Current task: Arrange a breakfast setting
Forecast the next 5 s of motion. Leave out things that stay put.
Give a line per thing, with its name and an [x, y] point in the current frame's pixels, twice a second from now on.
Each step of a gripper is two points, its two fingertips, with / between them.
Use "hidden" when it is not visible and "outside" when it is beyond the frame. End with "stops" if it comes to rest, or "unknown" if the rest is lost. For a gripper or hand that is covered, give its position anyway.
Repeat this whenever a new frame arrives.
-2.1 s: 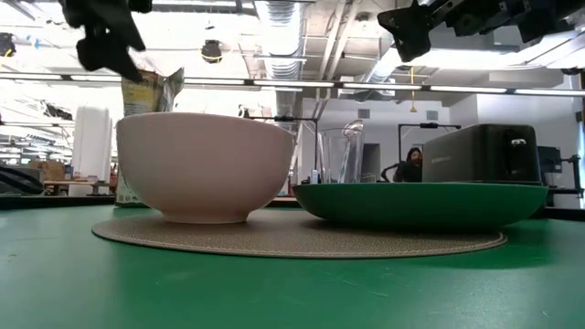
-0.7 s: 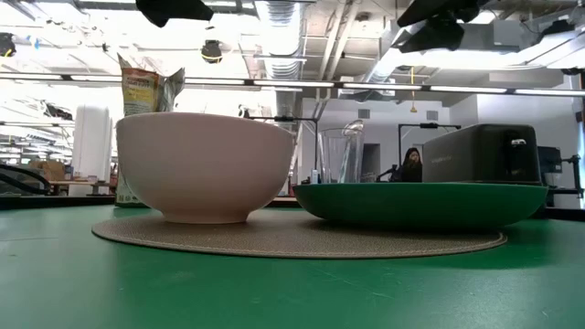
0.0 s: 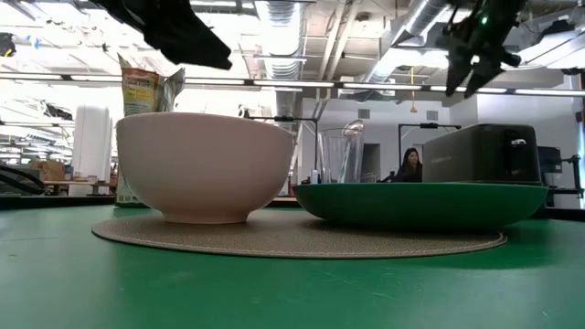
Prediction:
bagel half: hidden hidden hidden hidden hidden [460, 118] [456, 92] [431, 65] [405, 75] [393, 104] [390, 147]
robot's right gripper: [446, 96]/[464, 98] [450, 123]/[465, 122] [453, 136]/[464, 134] [455, 142]/[462, 140] [458, 135]/[462, 134] [457, 105]/[461, 104] [456, 78]/[461, 79] [433, 51]/[436, 55] [399, 59]/[400, 65] [393, 95]/[394, 103] [381, 132]/[382, 139]

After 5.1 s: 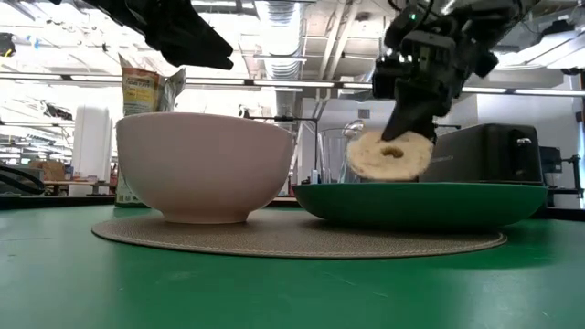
bagel half: [389, 155] [402, 174] hidden hidden hidden hidden hidden hidden hidden hidden hidden
robot's left gripper: [231, 66]/[231, 54] [232, 66]/[231, 54] [232, 65]/[231, 53] [232, 65]/[232, 52] [234, 63]/[229, 45] [231, 48]/[220, 20] [219, 35]/outside [228, 48]/outside [269, 22]/outside [256, 8]/outside [255, 9]/outside
robot's right gripper: [381, 140]/[382, 147] [392, 165]/[393, 172] [394, 169]/[395, 177] [392, 168]/[394, 183] [394, 124]/[392, 139] [401, 85]/[395, 104] [395, 87]/[384, 110] [420, 35]/[389, 81] outside/[462, 21] outside outside

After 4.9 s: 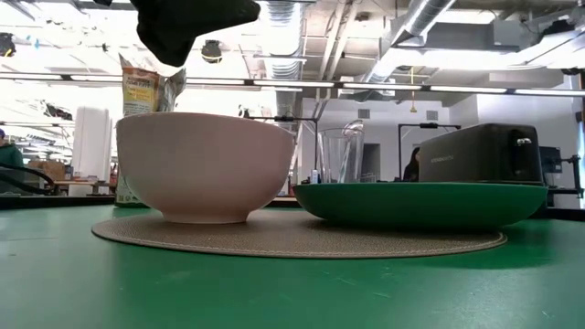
red apple: hidden hidden hidden hidden hidden hidden hidden hidden hidden [520, 37] [370, 59]
robot's left gripper: [255, 9]/outside [255, 13]/outside [254, 14]/outside [255, 13]/outside [255, 15]/outside [255, 15]/outside [255, 15]/outside [255, 15]/outside [255, 15]/outside outside [156, 11]/outside
robot's right gripper: outside outside outside outside outside outside outside outside outside [531, 24]/[505, 52] [375, 49]/[374, 66]

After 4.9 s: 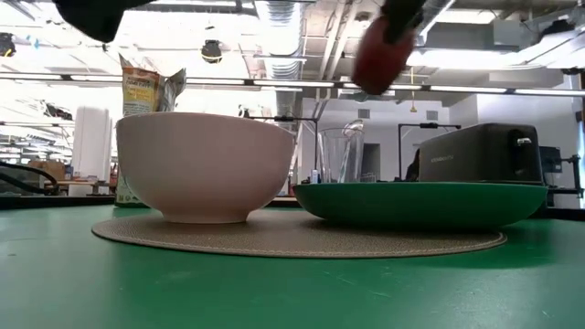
red apple: [382, 55] [320, 77] [301, 129] [299, 167] [297, 183] [294, 184] [299, 189] stops
robot's left gripper: outside [152, 46]/[105, 3] [126, 57]/[72, 7] [128, 58]/[79, 9] stops
robot's right gripper: [392, 47]/[388, 65] [324, 72]/[328, 80] [307, 128]/[312, 129] [312, 176]/[313, 172] [303, 176]/[307, 173] [299, 176]/[303, 174] [303, 185]/[306, 182] [302, 186]/[305, 183] [306, 184]/[309, 181] [307, 131]/[312, 134] [321, 65]/[326, 78]

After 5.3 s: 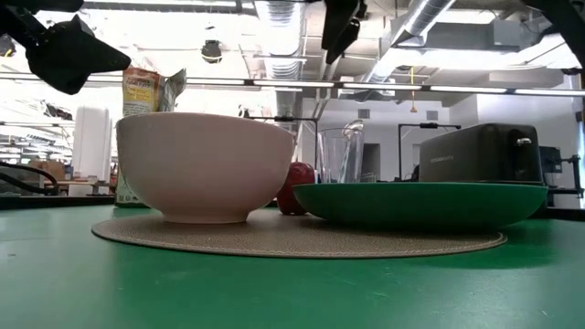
metal spoon: [347, 159] [347, 159] [347, 159] [347, 159] [347, 159] [346, 159] [345, 154] [342, 150] [340, 112] [346, 84] [345, 54]
robot's left gripper: [127, 61]/[82, 8] [129, 62]/[88, 10] [152, 70]/[133, 29] [179, 87]/[178, 54] [188, 94]/[191, 63] [189, 94]/[193, 63] [189, 94]/[193, 63] [189, 94]/[193, 63] [190, 91]/[195, 61] [204, 47]/[214, 20] [217, 39]/[231, 16]
robot's right gripper: [327, 51]/[333, 65] [352, 60]/[359, 74] [377, 89]/[388, 104] [356, 118]/[368, 133] [344, 122]/[355, 136] [342, 128]/[349, 135] [343, 127]/[344, 128] [340, 125]/[340, 126] [341, 87]/[341, 88] [351, 51]/[352, 52] [356, 18]/[356, 20]

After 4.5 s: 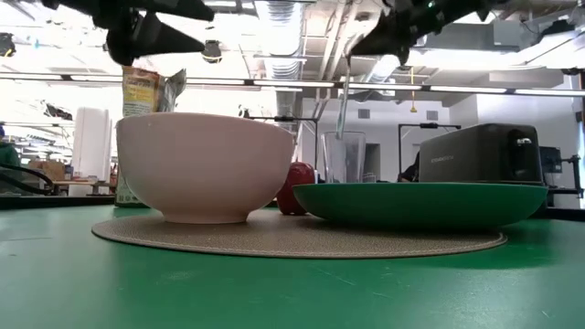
metal spoon: [346, 84] [345, 54] [310, 52] [292, 50] [289, 44] [281, 37] [253, 26] [227, 15] [231, 5] stops
robot's left gripper: [204, 47]/[214, 20] [217, 39]/[231, 16] [229, 44]/[246, 26] [269, 56]/[297, 61] [285, 63]/[301, 62] [291, 63]/[294, 63] [263, 48]/[265, 48] outside outside stops
robot's right gripper: [351, 51]/[352, 52] [356, 18]/[356, 20] [329, 0]/[329, 2] outside outside outside outside outside/[325, 3] outside outside outside

